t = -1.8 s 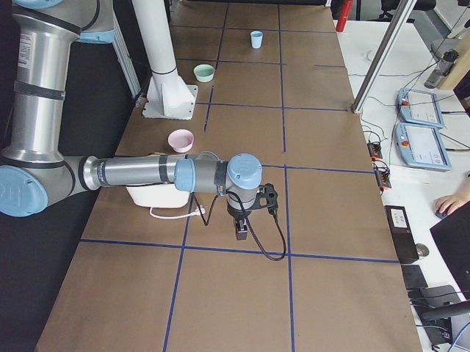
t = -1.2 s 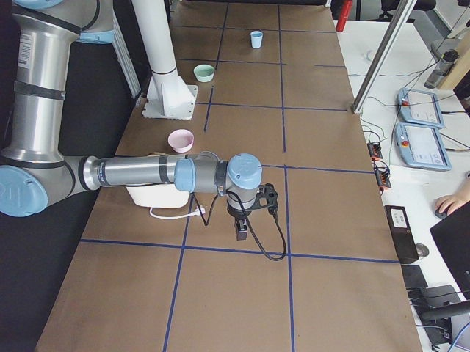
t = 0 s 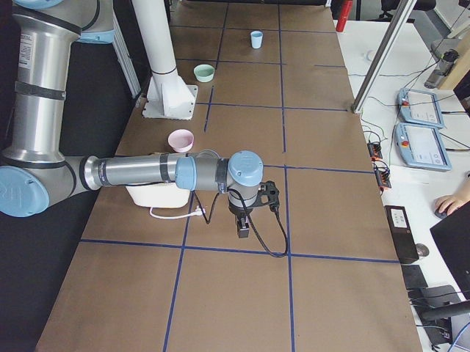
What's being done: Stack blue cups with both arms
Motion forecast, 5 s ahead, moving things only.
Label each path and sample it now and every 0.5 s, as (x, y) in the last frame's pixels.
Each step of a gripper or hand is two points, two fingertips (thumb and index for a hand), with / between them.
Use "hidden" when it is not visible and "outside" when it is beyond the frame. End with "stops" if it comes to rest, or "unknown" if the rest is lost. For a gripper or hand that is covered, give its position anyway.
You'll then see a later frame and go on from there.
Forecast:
light blue cup: (256, 40) (256, 40) (256, 40) (256, 40) (257, 40) (258, 41) (261, 58) (262, 81) (260, 94) (258, 97) (257, 98)
robot's left gripper: outside/(262, 4) (262, 17)/(261, 23) (259, 28)/(258, 34) (256, 32)/(256, 38) (255, 40)/(255, 40) (256, 40)/(256, 40) (262, 50)/(262, 50) (259, 83)/(259, 84) (255, 94)/(255, 94) (255, 92)/(256, 97) (255, 76)/(257, 84)

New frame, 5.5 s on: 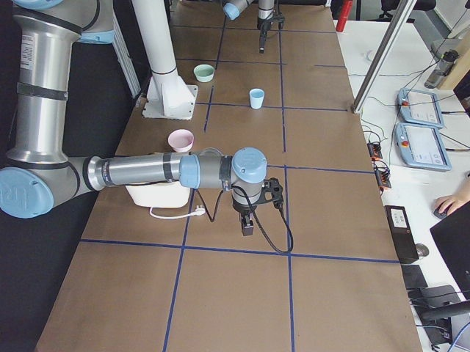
light blue cup: hidden hidden (246, 197) (246, 197) (246, 197) (246, 197) (250, 187) (255, 174) (260, 162) (261, 141) (259, 117)
human hand: (446, 215)/(438, 213) (446, 215)/(438, 213) (446, 215)/(438, 213) (449, 213)/(441, 209) (452, 210)/(445, 205) outside outside outside outside outside outside
robot's left gripper: (266, 38)/(263, 46) (275, 3)/(271, 9) outside stops
robot's right gripper: (241, 205)/(246, 230) (245, 202)/(250, 227) (248, 197)/(251, 221) (253, 184)/(255, 206) (253, 191)/(254, 212) (248, 194)/(249, 214) (246, 198)/(247, 213) (247, 204)/(247, 204) (255, 180)/(255, 181) (263, 128)/(263, 128) (255, 92)/(255, 92)

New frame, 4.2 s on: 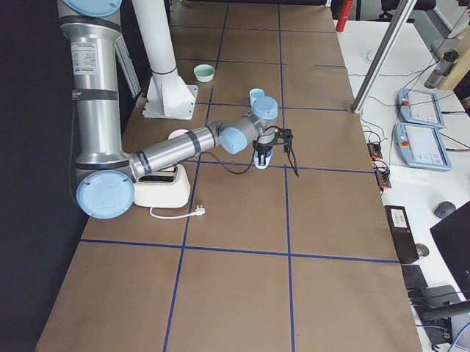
light blue cup: (262, 158) (260, 133) (258, 109) (256, 84) (257, 85) (258, 90) (257, 95) stops
robot's right gripper: (261, 164)/(261, 165) (260, 113)/(260, 113) (254, 88)/(253, 88) (252, 87)/(252, 87) (254, 89)/(254, 89) (255, 86)/(252, 92) (262, 85)/(258, 97) (282, 114)/(283, 129) (276, 168)/(282, 188) (248, 205)/(250, 229) (241, 211)/(242, 235)

